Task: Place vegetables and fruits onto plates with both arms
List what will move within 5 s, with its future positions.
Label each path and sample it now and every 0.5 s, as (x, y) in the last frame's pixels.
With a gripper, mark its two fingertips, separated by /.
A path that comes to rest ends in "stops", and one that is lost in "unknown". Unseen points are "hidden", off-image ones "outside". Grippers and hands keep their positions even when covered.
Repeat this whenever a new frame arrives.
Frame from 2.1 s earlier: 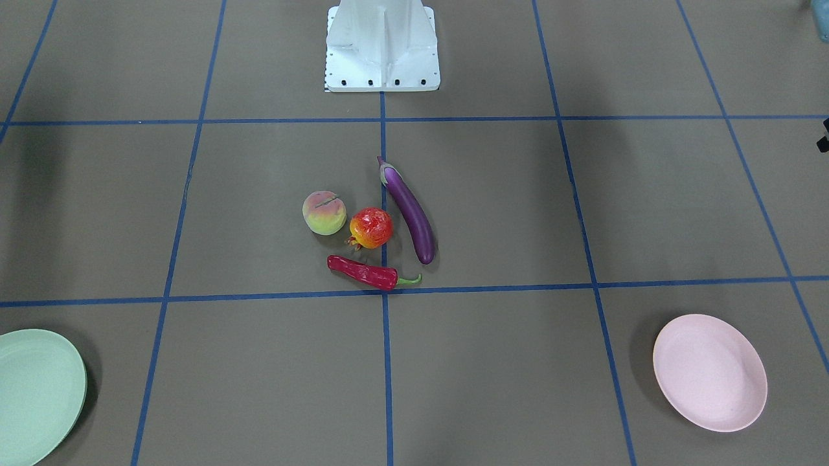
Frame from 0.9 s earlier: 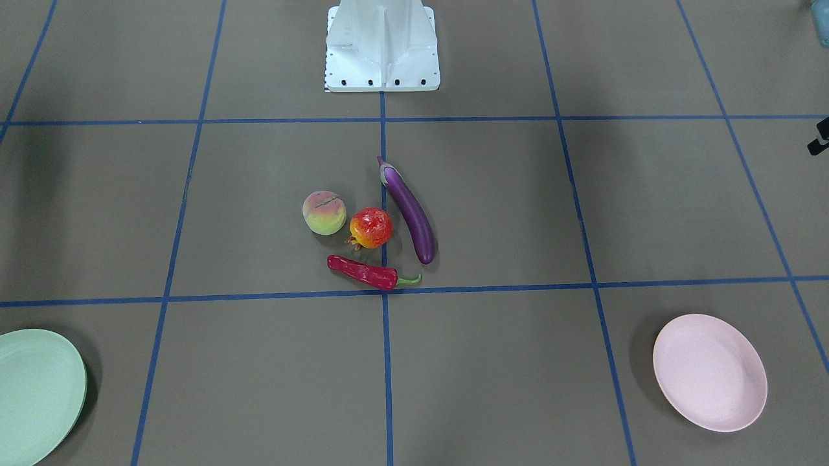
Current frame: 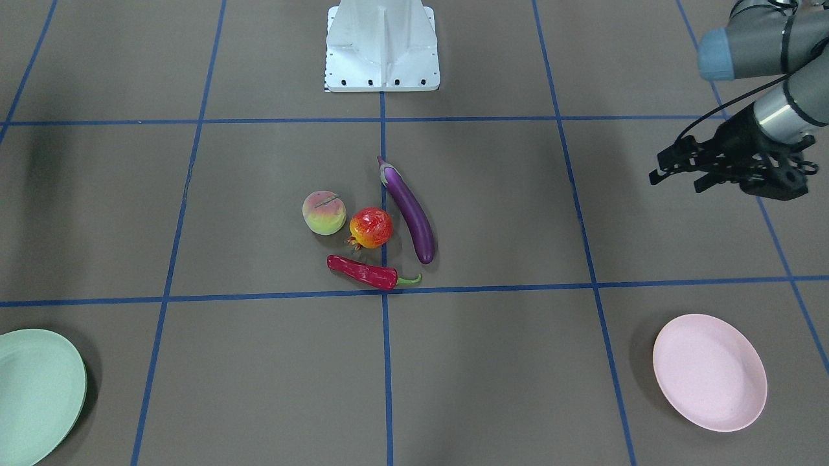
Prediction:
purple eggplant: (409, 212) (409, 212) (409, 212) (409, 212) (416, 213) (443, 218) (470, 223) (533, 246) (684, 319) (706, 342) (727, 365)
robot's left gripper: (694, 190)/(652, 182) (582, 197)/(539, 192) (510, 219)/(465, 215) (454, 234)/(409, 233) (444, 230)/(402, 233) (435, 231)/(410, 235) (440, 233)/(421, 236) (560, 270)/(540, 275) (719, 341)/(701, 349) (778, 379)/(762, 390) (795, 385)/(769, 403)
robot's right gripper: outside (6, 181)/outside (43, 180)/outside (50, 176)/(8, 196) (49, 171)/(7, 190) (49, 171)/(8, 189) (56, 179)/(13, 198) (88, 197)/(43, 215) (104, 199)/(58, 216) (115, 203)/(67, 220) (168, 205)/(121, 218)

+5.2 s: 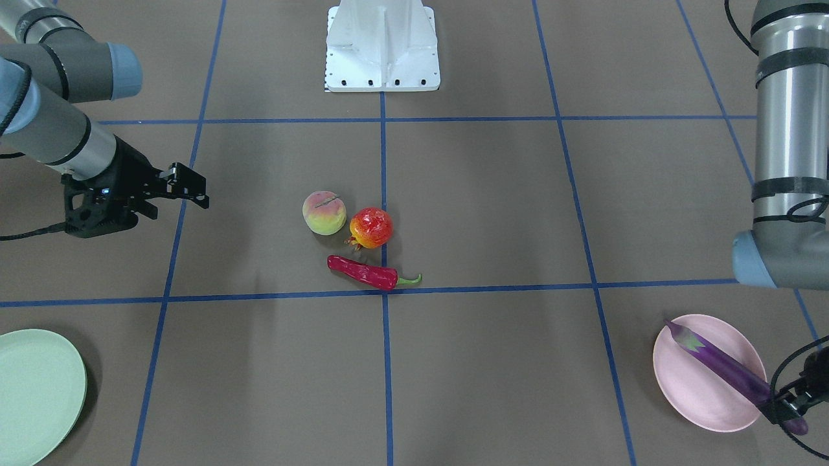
green-pink peach: (324, 212) (324, 212) (324, 212) (324, 212) (324, 212) (324, 212) (303, 226) (275, 245) (194, 300) (104, 361) (14, 422)
robot's left gripper: (802, 383)/(764, 409) (789, 389)/(745, 417) (762, 380)/(718, 407) (750, 377)/(707, 404) (749, 376)/(706, 403) (749, 374)/(706, 401) (741, 370)/(699, 398) (642, 343)/(603, 373) (497, 298)/(463, 332) (423, 272)/(393, 306) (406, 269)/(379, 304)
robot's right gripper: (205, 204)/(158, 215) (283, 199)/(237, 203) (331, 196)/(288, 195) (340, 198)/(297, 197) (348, 207)/(306, 206) (347, 213)/(305, 211) (343, 214)/(305, 213) (305, 241)/(265, 236) (198, 318)/(153, 310) (98, 395)/(45, 384) (22, 434)/outside

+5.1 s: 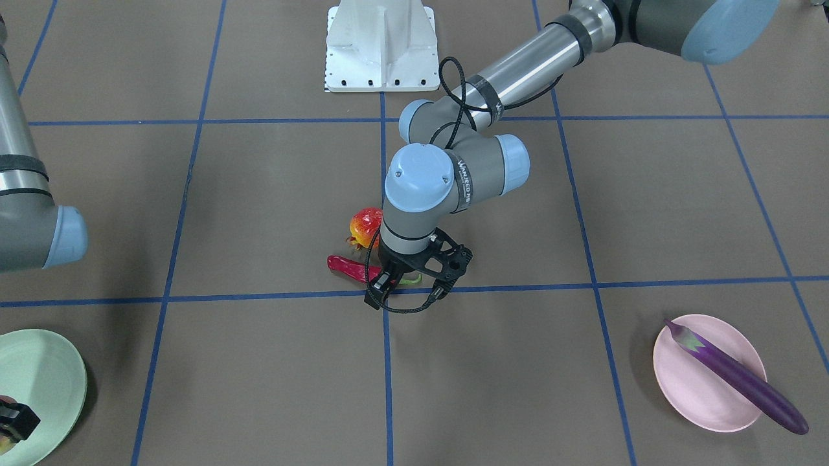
red chili pepper: (369, 273) (369, 273) (369, 273) (394, 286) (461, 321) (529, 355) (598, 377) (668, 396) (728, 411) (716, 409) (711, 408)
robot's left gripper: (406, 269)/(379, 304) (400, 270)/(374, 304) (389, 260)/(363, 294) (381, 265)/(364, 287) (382, 292)/(373, 306) (505, 349)/(495, 366) (701, 393)/(692, 410) (766, 412)/(760, 430) (733, 410)/(726, 426) (721, 383)/(700, 422) (711, 370)/(689, 411)
robot's right gripper: (18, 434)/outside (5, 433)/outside (5, 432)/outside (0, 435)/outside outside outside (40, 378)/outside (72, 348)/(20, 339) (107, 319)/(56, 310) (236, 262)/(193, 249) (347, 232)/(309, 216)

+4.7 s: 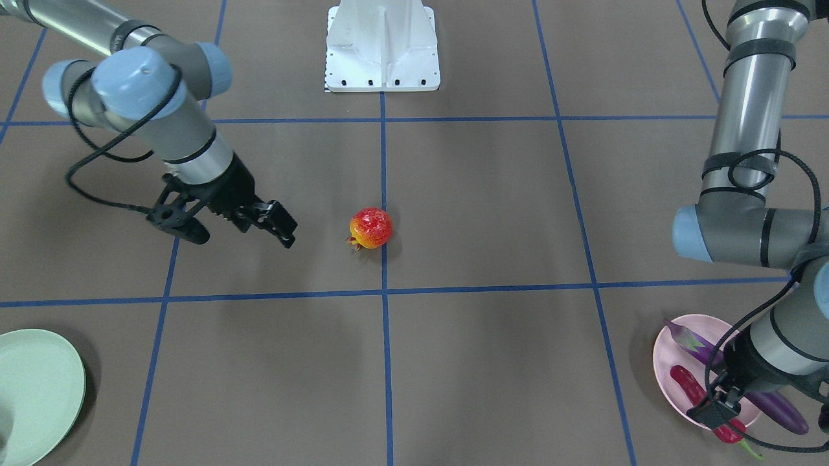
red pomegranate: (370, 228) (370, 228) (370, 228) (370, 228) (370, 228) (369, 228) (264, 276) (124, 340) (33, 385) (8, 403) (14, 408)
robot's left gripper: (717, 376)/(694, 417) (704, 367)/(682, 408) (690, 364)/(669, 405) (682, 362)/(662, 404) (678, 361)/(658, 403) (672, 360)/(653, 402) (655, 352)/(636, 395) (619, 317)/(596, 355) (606, 304)/(580, 341) (603, 301)/(576, 337) (629, 260)/(593, 284)
robot's right gripper: (287, 245)/(246, 231) (369, 234)/(334, 216) (380, 235)/(349, 214) (381, 236)/(350, 213) (383, 236)/(353, 213) (382, 235)/(356, 215) (345, 251)/(318, 231) (179, 338)/(145, 315) (23, 404)/outside (19, 411)/outside (2, 388)/outside

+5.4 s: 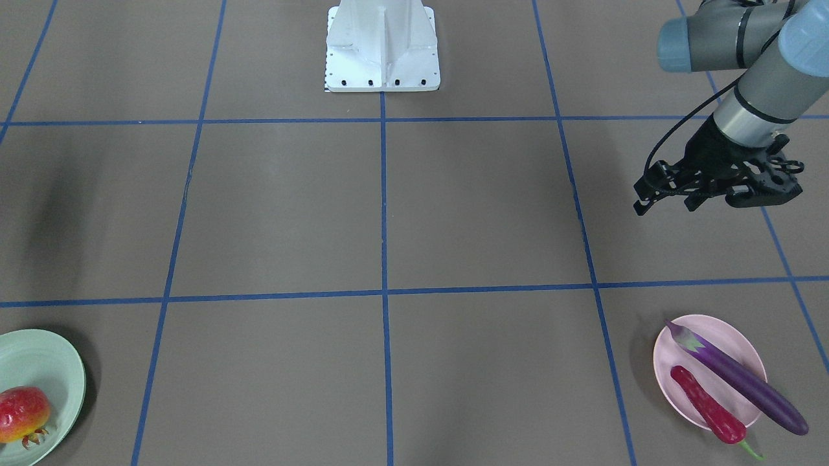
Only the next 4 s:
robot's left gripper: (685, 209)/(638, 212) (728, 180)/(679, 178) (743, 167)/(694, 165) (750, 165)/(701, 161) (753, 165)/(704, 159) (753, 164)/(704, 158) (759, 161)/(710, 157) (818, 165)/(770, 162) outside/(807, 163)

